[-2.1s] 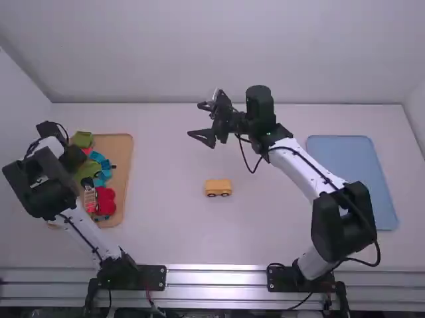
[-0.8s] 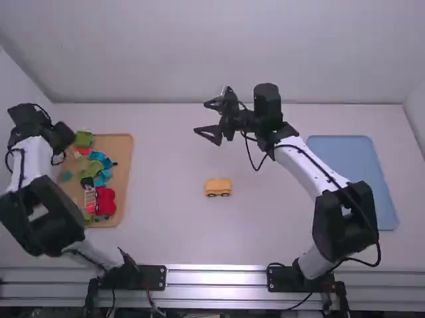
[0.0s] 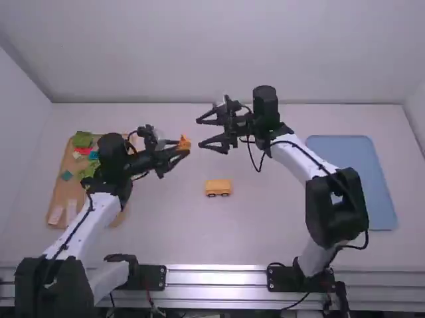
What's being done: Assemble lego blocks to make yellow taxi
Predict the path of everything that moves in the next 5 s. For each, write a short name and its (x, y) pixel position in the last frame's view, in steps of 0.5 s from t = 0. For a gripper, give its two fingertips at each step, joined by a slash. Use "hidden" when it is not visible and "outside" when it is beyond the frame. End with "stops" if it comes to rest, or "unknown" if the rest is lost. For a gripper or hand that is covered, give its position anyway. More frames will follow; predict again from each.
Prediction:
yellow lego block: (184, 144) (192, 140) (194, 139) (195, 134) (201, 132) (219, 143) (208, 162) (184, 182) (189, 187) stops
robot's left gripper: (184, 143)/(187, 150) (194, 140)/(197, 147) (197, 141)/(199, 148) (197, 140)/(199, 147) (193, 139)/(202, 156) (168, 150)/(189, 154) (116, 129)/(150, 130) (74, 171)/(110, 158) (73, 172)/(108, 159) (69, 179)/(100, 161) (114, 139)/(146, 137)
robot's right gripper: (199, 144)/(197, 121) (197, 151)/(191, 134) (197, 145)/(194, 134) (195, 141)/(194, 136) (201, 123)/(203, 118) (215, 136)/(220, 132) (199, 152)/(203, 147) (178, 187)/(179, 181) (181, 196)/(183, 173) (178, 175)/(186, 152) (189, 148)/(204, 124)

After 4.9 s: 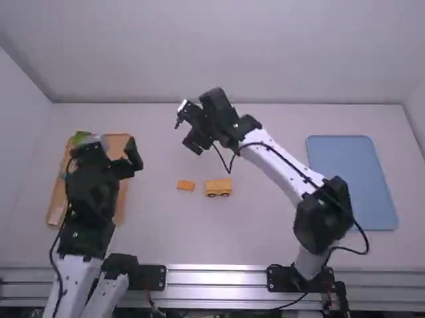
yellow lego block: (186, 185) (186, 185) (187, 185) (187, 185) (188, 188) (190, 190) (199, 185) (207, 180) (210, 182) (213, 180) (216, 184)
robot's left gripper: (96, 149)/(129, 140) (176, 146)/(189, 169) (192, 165)/(189, 190) (186, 170)/(185, 193) (186, 180)/(186, 194) (186, 188)/(186, 194) (197, 175)/(197, 182) (206, 176)/(206, 183) (206, 178)/(208, 185) (211, 178)/(212, 185) (215, 182)/(216, 188)
robot's right gripper: (184, 140)/(198, 115) (225, 166)/(238, 139) (239, 177)/(246, 153) (236, 182)/(240, 158) (229, 185)/(231, 160) (234, 183)/(239, 160) (228, 202)/(232, 176) (223, 195)/(223, 171) (218, 200)/(217, 178) (218, 195)/(218, 181) (218, 195)/(218, 182)

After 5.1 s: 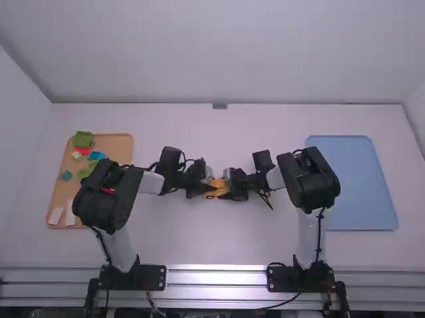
yellow lego block: (216, 184) (216, 186) (218, 187) (218, 186) (218, 184) (233, 174) (303, 151) (344, 152) (342, 171) (341, 180) hidden
yellow lego car base with wheels: (216, 189) (216, 191) (217, 191) (217, 190) (217, 188) (232, 179) (302, 155) (343, 155) (341, 173) (339, 182) hidden
robot's left gripper: (215, 181)/(216, 188) (214, 185)/(214, 192) (215, 186)/(216, 193) (215, 184)/(217, 191) (210, 180)/(213, 190) (173, 143)/(190, 164) (160, 149)/(182, 164) (160, 150)/(182, 164) (162, 150)/(187, 159) (171, 136)/(198, 147) (155, 128)/(179, 135)
robot's right gripper: (218, 195)/(218, 182) (218, 196)/(217, 183) (219, 196)/(218, 183) (219, 195)/(218, 181) (218, 195)/(218, 181) (227, 188)/(229, 177) (306, 151)/(320, 142) (340, 168)/(358, 170) (324, 172)/(351, 178) (269, 153)/(295, 144) (288, 142)/(313, 139)

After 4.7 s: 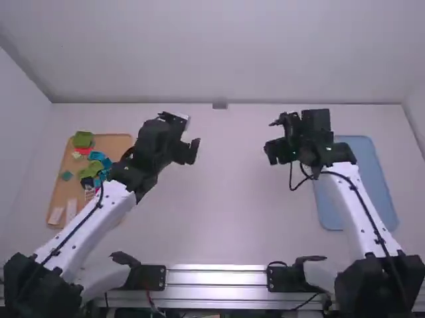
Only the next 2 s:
robot's left gripper: (171, 129)/(197, 139) (139, 133)/(160, 136) (131, 164)/(141, 165) (139, 185)/(140, 185) (138, 184)/(138, 184)
robot's right gripper: (266, 147)/(292, 139) (295, 142)/(317, 142) (306, 147)/(317, 147) (306, 172)/(306, 172) (301, 186)/(301, 186)

